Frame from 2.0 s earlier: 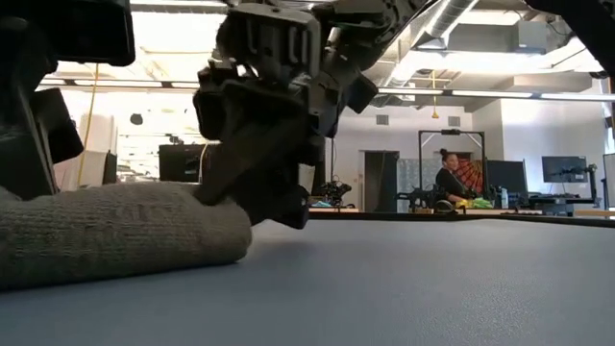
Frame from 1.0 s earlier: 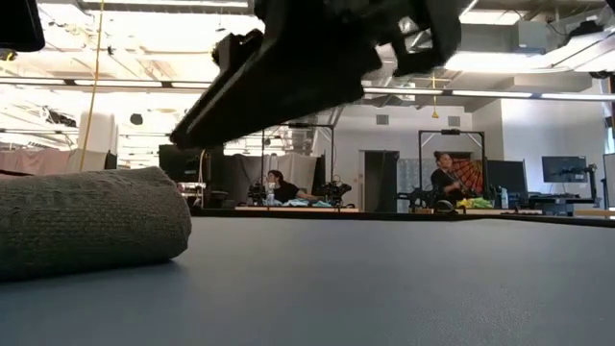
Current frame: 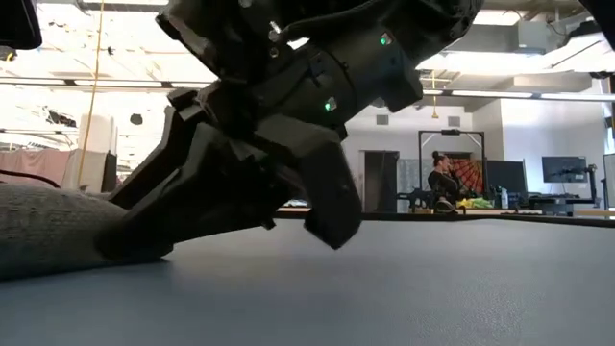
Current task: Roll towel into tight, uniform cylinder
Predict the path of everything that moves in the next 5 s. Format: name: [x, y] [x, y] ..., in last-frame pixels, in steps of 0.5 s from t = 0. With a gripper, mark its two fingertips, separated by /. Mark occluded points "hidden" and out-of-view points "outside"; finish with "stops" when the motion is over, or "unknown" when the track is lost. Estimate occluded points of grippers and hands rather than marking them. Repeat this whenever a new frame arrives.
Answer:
rolled gray towel: [73, 231] [125, 225] [162, 211] [191, 201] [184, 209] [184, 227] [183, 227] [183, 227] [183, 227] [183, 227] [187, 224]
left gripper: outside [53, 183]/[75, 181] [123, 155]/[139, 155] [159, 134]/[172, 136] [76, 142]/[95, 145] [56, 152]/[72, 154] [59, 153]/[76, 155] [60, 154]/[77, 156] [60, 154]/[77, 156] [60, 154]/[77, 156] [48, 152]/[66, 154]
right gripper: [98, 246]/[100, 208] [271, 225]/[263, 204] [360, 219]/[331, 202] [428, 213]/[381, 199] [413, 207]/[366, 195] [406, 189]/[354, 178] [410, 145]/[373, 127] [442, 149]/[415, 127] [448, 120]/[420, 111] [418, 160]/[376, 136] [408, 207]/[366, 171]

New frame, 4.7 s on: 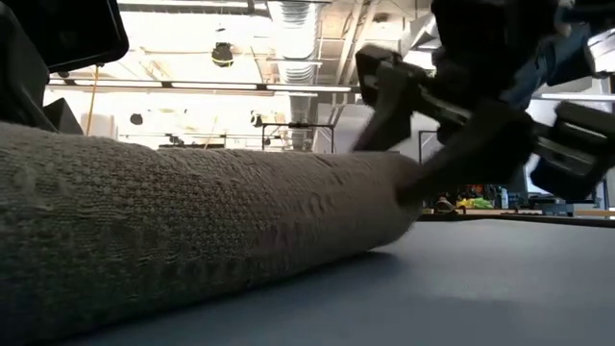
rolled gray towel: [183, 227] [191, 223] [197, 210] [195, 189] [192, 192] [190, 207] [187, 221] [182, 224] [176, 227] [178, 222] [173, 221]
left gripper: [60, 154]/[77, 156] [40, 151]/[58, 154] [24, 149]/[43, 152] outside [125, 101]/[168, 91] [193, 154]/[209, 144] [260, 208]/[250, 197] [249, 211]/[239, 200] [233, 213]/[224, 202] [164, 195]/[159, 190] [105, 184]/[113, 183]
right gripper: [398, 197]/[348, 159] [415, 214]/[379, 180] [434, 220]/[401, 193] [441, 207]/[388, 184] [424, 217]/[375, 188] [415, 198]/[356, 181] [406, 180]/[336, 173] [364, 179]/[323, 174] [327, 183]/[307, 180] [314, 193]/[295, 189] [315, 193]/[295, 189]

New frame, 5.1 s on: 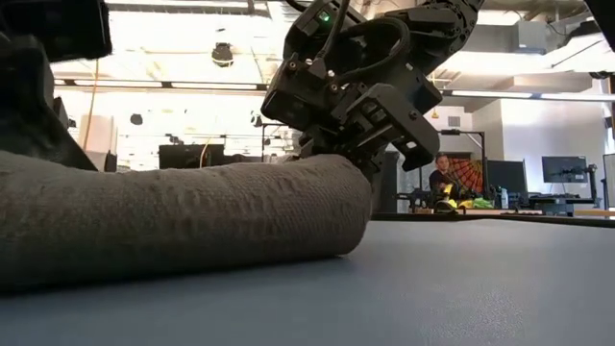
rolled gray towel: [171, 221] [170, 219] [168, 217] [163, 214] [159, 211] [160, 213] [166, 219] [167, 217] [163, 209] [163, 206] [170, 208]
left gripper: [94, 183]/[106, 183] [90, 181]/[104, 182] [86, 179]/[102, 181] [62, 169]/[77, 170] [53, 160]/[67, 160] [85, 158]/[97, 160] [45, 175]/[61, 177] [42, 175]/[58, 177] [10, 173]/[29, 175] outside outside
right gripper: [315, 192]/[296, 188] [287, 164]/[272, 155] [258, 136]/[249, 122] [250, 171]/[239, 161] [244, 200]/[232, 192] [248, 199]/[235, 191] [270, 197]/[258, 190] [307, 204]/[296, 196] [315, 208]/[302, 200] [315, 208]/[302, 200] [319, 201]/[307, 193]

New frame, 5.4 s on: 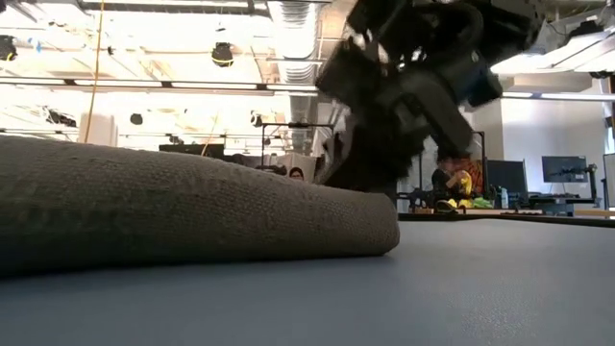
rolled gray towel: [175, 210] [175, 210] [175, 210] [113, 209] [104, 209] [104, 209] [85, 208] [49, 207] [40, 207] [43, 208] [45, 209]
left gripper: outside outside [120, 147]/[133, 146] outside outside outside [175, 203]/[185, 200] [103, 206]/[114, 209] outside outside [277, 109]/[283, 109]
right gripper: [323, 196]/[311, 188] [352, 108]/[342, 98] [429, 252]/[415, 240] [264, 235]/[258, 228] [277, 183]/[270, 175] [374, 168]/[367, 162] [407, 189]/[398, 180] [400, 191]/[392, 182] [409, 188]/[401, 180] [415, 183]/[406, 176] [416, 145]/[408, 137]

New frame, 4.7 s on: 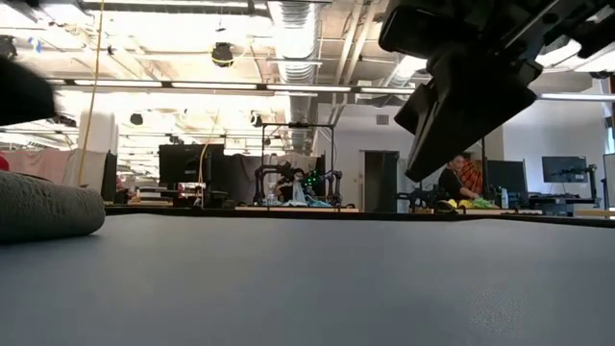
left gripper: outside [265, 94]/[270, 94] [205, 23]/[209, 18] [143, 39]/[146, 35] [141, 68]/[144, 63] [131, 92]/[135, 86] stops
right gripper: [415, 182]/[406, 174] [416, 124]/[409, 116] [416, 79]/[413, 73] [458, 123]/[455, 117] [480, 110]/[477, 104] stops

